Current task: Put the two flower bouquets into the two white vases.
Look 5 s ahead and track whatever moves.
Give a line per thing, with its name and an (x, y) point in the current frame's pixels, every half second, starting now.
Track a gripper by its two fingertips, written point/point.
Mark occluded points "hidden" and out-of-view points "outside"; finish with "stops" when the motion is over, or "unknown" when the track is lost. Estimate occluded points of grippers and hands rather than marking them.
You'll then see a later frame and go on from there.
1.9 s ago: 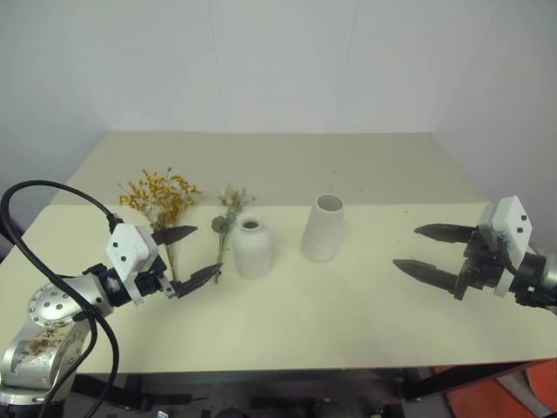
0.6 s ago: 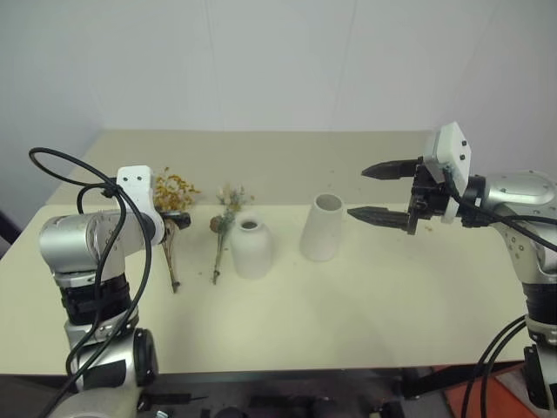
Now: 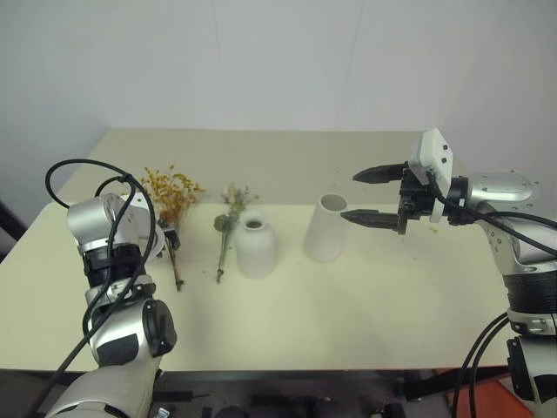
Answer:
yellow flower bouquet: (166, 212) (166, 212) (171, 211) (173, 209) (159, 159) (193, 65) (318, 48) (357, 63) (382, 79) (373, 125) (366, 157)
left gripper: (141, 242)/(178, 246) (148, 237)/(184, 241) (157, 249)/(189, 254) (171, 250)/(182, 252) (170, 210)/(175, 212) (209, 145)/(216, 147) (312, 124)/(317, 127) (349, 145)/(352, 148) (358, 162)/(361, 165) (352, 170)/(364, 179) (340, 166)/(366, 185)
right gripper: (352, 179)/(340, 214) (354, 183)/(342, 219) (354, 184)/(342, 221) (356, 185)/(343, 221) (356, 188)/(346, 225) (359, 189)/(348, 226) (379, 196)/(363, 228) (389, 199)/(371, 228) stops

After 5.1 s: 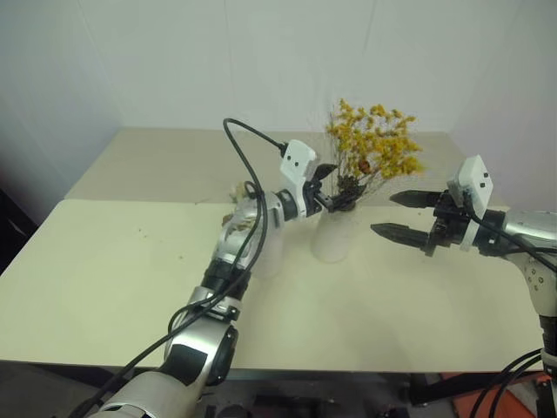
yellow flower bouquet: (366, 162) (344, 144) (344, 163) (344, 174) stops
green mixed flower bouquet: (228, 226) (228, 226) (228, 226) (228, 226) (228, 226) (228, 226) (228, 226) (228, 226) (228, 226) (228, 226) (238, 231)
left gripper: (338, 165)/(366, 186) (318, 137)/(351, 159) (316, 176)/(344, 199) (307, 198)/(332, 222) (284, 177)/(311, 199) (244, 171)/(276, 192) (180, 190)/(214, 214) (180, 212)/(212, 235) (197, 217)/(229, 234) (206, 233)/(233, 246) (219, 245)/(225, 248)
right gripper: (389, 199)/(370, 226) (383, 197)/(365, 226) (378, 197)/(360, 226) (374, 198)/(356, 227) (369, 207)/(356, 238) (354, 230)/(345, 266) (331, 224)/(318, 260) (316, 221)/(302, 257) (310, 224)/(292, 260) (309, 226)/(290, 260) (318, 227)/(298, 263)

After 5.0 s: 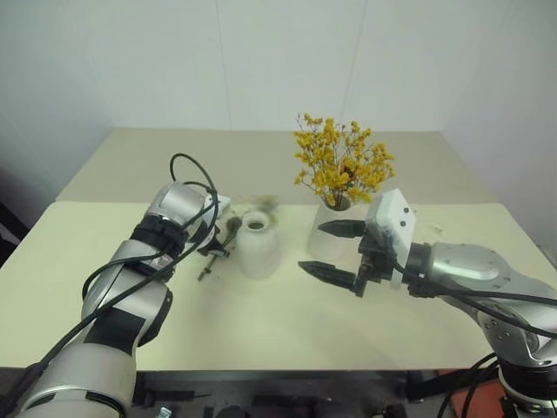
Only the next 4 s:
green mixed flower bouquet: (238, 231) (237, 170) (240, 97) (250, 81) (257, 87) (252, 99) (250, 108) (264, 152) (259, 185)
left gripper: (219, 245)/(225, 248) (232, 205)/(237, 209) (248, 157)/(252, 160) (264, 145)/(268, 149) (272, 154)/(275, 158) (264, 171)/(267, 174) (258, 184)/(261, 187) (253, 189)/(264, 202) (248, 191)/(272, 210)
right gripper: (318, 227)/(298, 263) (319, 226)/(299, 261) (319, 223)/(300, 259) (315, 226)/(297, 262) (312, 230)/(293, 267) (308, 231)/(291, 269) (305, 231)/(289, 269) stops

